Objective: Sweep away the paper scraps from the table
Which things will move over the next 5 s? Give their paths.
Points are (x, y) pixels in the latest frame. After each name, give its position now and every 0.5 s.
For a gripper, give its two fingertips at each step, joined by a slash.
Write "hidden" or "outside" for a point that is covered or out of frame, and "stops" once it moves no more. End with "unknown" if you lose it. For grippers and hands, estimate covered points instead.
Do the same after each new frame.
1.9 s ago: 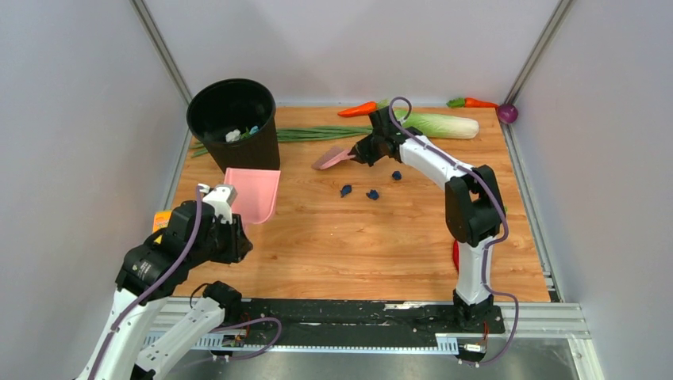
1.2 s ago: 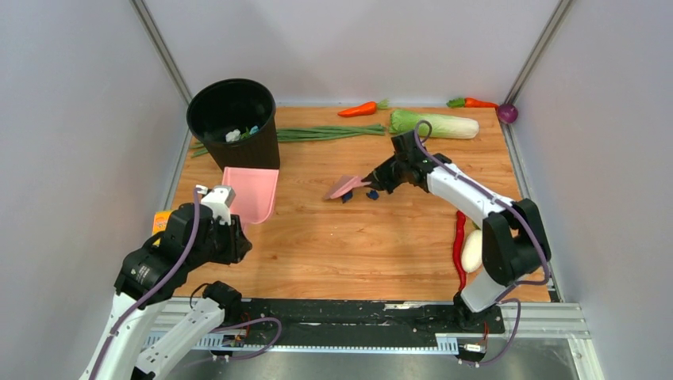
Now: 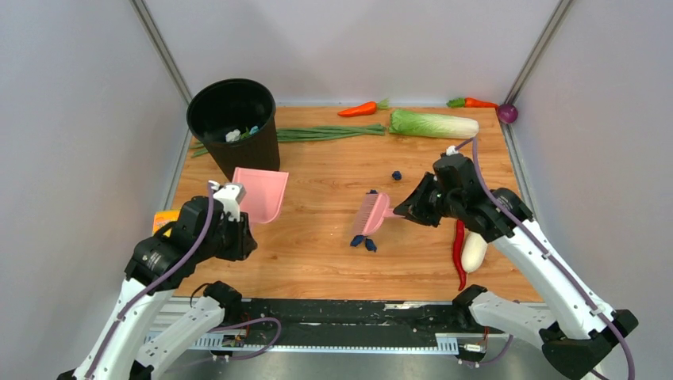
pink dustpan: (258, 198) (304, 214) (332, 248) (336, 266) (337, 264) stops
pink hand brush: (374, 214) (407, 224) (420, 218) (407, 217) (392, 217) (373, 226) (359, 231) (353, 236) (356, 233) (367, 221) (354, 195)
robot's left gripper: (248, 243)/(257, 244) (280, 249)/(288, 254) (292, 270)/(299, 276) (297, 280)/(303, 286) (299, 278)/(305, 284) stops
robot's right gripper: (397, 211)/(398, 212) (422, 219)/(424, 219) (432, 216)/(433, 216) (416, 211)/(418, 211) (401, 213)/(403, 213) (380, 222)/(382, 222) (369, 225)/(370, 225) (358, 228)/(359, 228) (366, 229)/(367, 228) (382, 215)/(384, 215) (360, 195)/(362, 195)

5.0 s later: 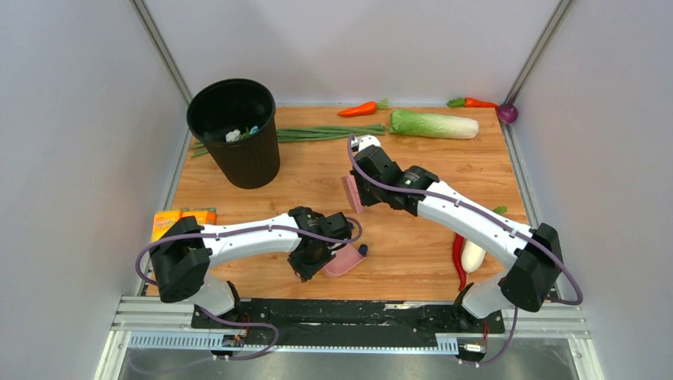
pink dustpan: (339, 260) (338, 261) (339, 263) (339, 263) (338, 263) (338, 263) (338, 263) (338, 263) (339, 254) (345, 224) (334, 185)
pink hand brush: (355, 193) (341, 213) (343, 218) (379, 204) (370, 219) (360, 234) (365, 230) (386, 207) (405, 199) stops
dark blue paper scrap: (362, 251) (362, 251) (365, 252) (370, 253) (361, 259) (351, 265) (348, 266) (347, 264) (348, 254) (352, 229) (336, 193)
robot's left gripper: (298, 273)/(304, 280) (298, 275)/(304, 282) (298, 279)/(303, 286) (298, 279)/(304, 285) (299, 279)/(304, 285) (298, 279)/(303, 286) (299, 279)/(304, 285) (299, 278)/(304, 284) (296, 271)/(302, 278) (301, 251)/(308, 257) (295, 222)/(304, 225)
robot's right gripper: (362, 194)/(364, 193) (354, 213)/(355, 213) (363, 218)/(364, 218) (392, 205)/(393, 205) (385, 229)/(386, 229) (362, 234)/(363, 234) (375, 224)/(376, 224) (407, 209)/(409, 209) (423, 208)/(424, 208) stops

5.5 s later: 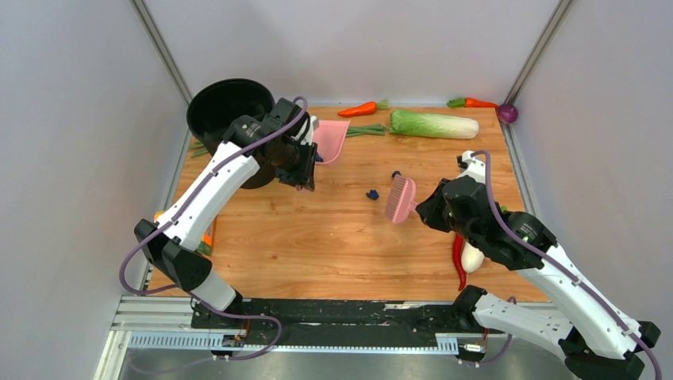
pink dustpan: (325, 145) (324, 117) (296, 87) (263, 66) (252, 53) (234, 40) (223, 34) (257, 56) (301, 86) (334, 182) (329, 225)
pink hand brush: (403, 200) (404, 202) (402, 205) (402, 206) (401, 205) (397, 202) (395, 201) (393, 184) (389, 164) (389, 164) (386, 169)
dark blue paper scrap: (318, 157) (318, 129) (294, 101) (264, 84) (253, 73) (233, 59) (245, 125) stops
robot's left gripper: (305, 188)/(313, 189) (309, 164)/(318, 164) (294, 135)/(302, 133) (278, 113)/(285, 109) (271, 98)/(275, 91) (265, 74)/(263, 66) (255, 59)/(251, 54) (262, 56)/(261, 49) (304, 132)/(312, 128) (310, 211)/(319, 214) (294, 251)/(301, 255)
robot's right gripper: (420, 207)/(421, 208) (421, 208)/(422, 209) (418, 210)/(419, 211) (416, 211)/(417, 211) (415, 210)/(417, 210) (410, 206)/(412, 207) (407, 205)/(409, 205) (409, 199)/(411, 200) (402, 164)/(403, 165) (397, 160)/(398, 160) (393, 164)/(394, 164)

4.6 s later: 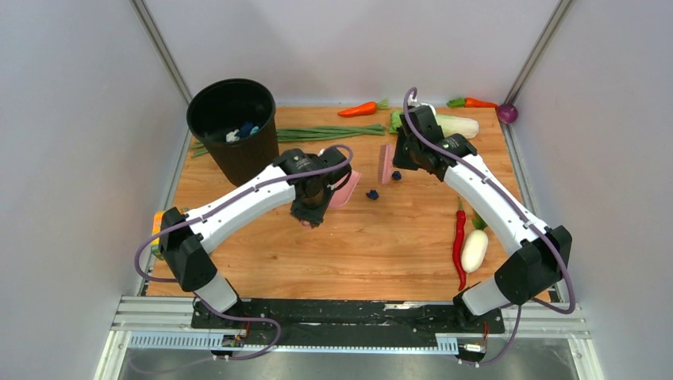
pink dustpan: (338, 191) (329, 227) (343, 234) (351, 227) (349, 224) (348, 222) (350, 222) (352, 221) (352, 203) (352, 162) (339, 120)
pink hand brush: (389, 164) (385, 169) (377, 172) (364, 182) (372, 177) (380, 177) (378, 187) (376, 198) (382, 188) (397, 175) (404, 168)
dark blue paper scrap: (372, 194) (372, 194) (372, 195) (363, 214) (363, 210) (364, 208) hidden hidden hidden hidden (337, 132)
robot's left gripper: (304, 221)/(313, 224) (296, 252)/(304, 256) (310, 251)/(316, 256) (317, 245)/(324, 250) (310, 242)/(317, 247) (311, 239)/(317, 245) (310, 244)/(316, 249) (312, 244)/(318, 250) (315, 238)/(322, 243) (326, 207)/(335, 211) (324, 163)/(333, 163)
robot's right gripper: (397, 160)/(398, 161) (393, 165)/(394, 165) (383, 166)/(385, 166) (370, 179)/(371, 179) (372, 177)/(373, 177) (392, 173)/(394, 173) (375, 192)/(376, 192) (376, 209)/(378, 209) (396, 176)/(398, 176) (416, 167)/(418, 167) (415, 173)/(416, 173)

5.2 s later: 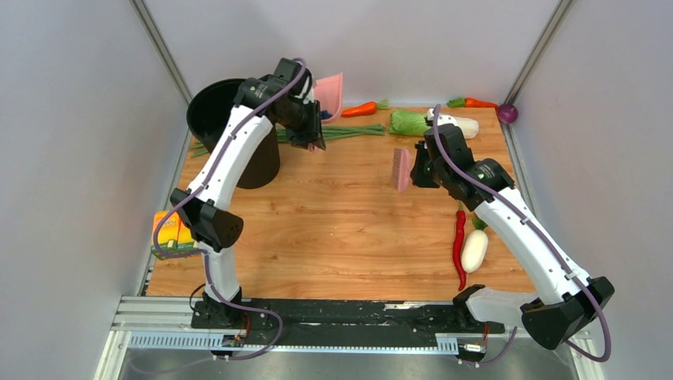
pink dustpan: (325, 103) (291, 86) (258, 69) (249, 59) (240, 49) (240, 42) (299, 78) (338, 148) (354, 197) (360, 212) (362, 218)
pink hand brush: (403, 169) (401, 174) (401, 176) (401, 178) (402, 178) (404, 177) (415, 156) (418, 150) (409, 153) (399, 151) (399, 142)
dark blue paper scrap: (325, 114) hidden hidden hidden (244, 132) (244, 132) hidden (244, 132) stops
robot's left gripper: (317, 149)/(325, 148) (295, 129)/(302, 126) (276, 116)/(282, 110) (274, 102)/(276, 95) (274, 83)/(272, 77) (270, 73)/(266, 68) (306, 110)/(311, 105) (317, 200)/(325, 201) (326, 227)/(333, 230) (328, 237)/(335, 241) (330, 241)/(337, 246)
robot's right gripper: (414, 174)/(415, 174) (413, 180)/(414, 180) (412, 180)/(413, 180) (412, 181)/(413, 181) (413, 181)/(414, 181) (413, 181)/(415, 181) (424, 160)/(425, 160) (423, 151)/(424, 151) (421, 147)/(422, 147) (404, 159)/(405, 159) (410, 144)/(411, 144)

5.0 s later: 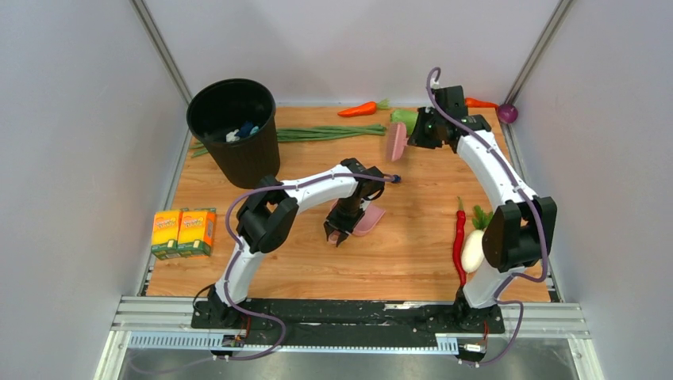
pink dustpan: (362, 218) (363, 219) (362, 219) (357, 220) (346, 221) (337, 220) (338, 217) (340, 216) (343, 219) stops
pink hand brush: (399, 142) (399, 159) (383, 170) (376, 176) (378, 170) (371, 165) (360, 169) (369, 165) (411, 161) (406, 179) (397, 181)
dark blue paper scrap: (396, 180) hidden hidden hidden hidden hidden (355, 196) hidden (382, 194) stops
robot's left gripper: (330, 241)/(338, 246) (332, 243)/(339, 247) (332, 242)/(339, 246) (325, 244)/(331, 249) (308, 248)/(315, 253) (303, 243)/(310, 247) (305, 242)/(312, 247) stops
robot's right gripper: (412, 142)/(413, 143) (418, 167)/(419, 168) (398, 185)/(399, 185) (389, 199)/(390, 199) (395, 186)/(396, 186) (382, 186)/(383, 186) (373, 199)/(374, 199) (374, 183)/(375, 183) (413, 193)/(414, 194) (409, 208)/(410, 208) (395, 222)/(396, 222)

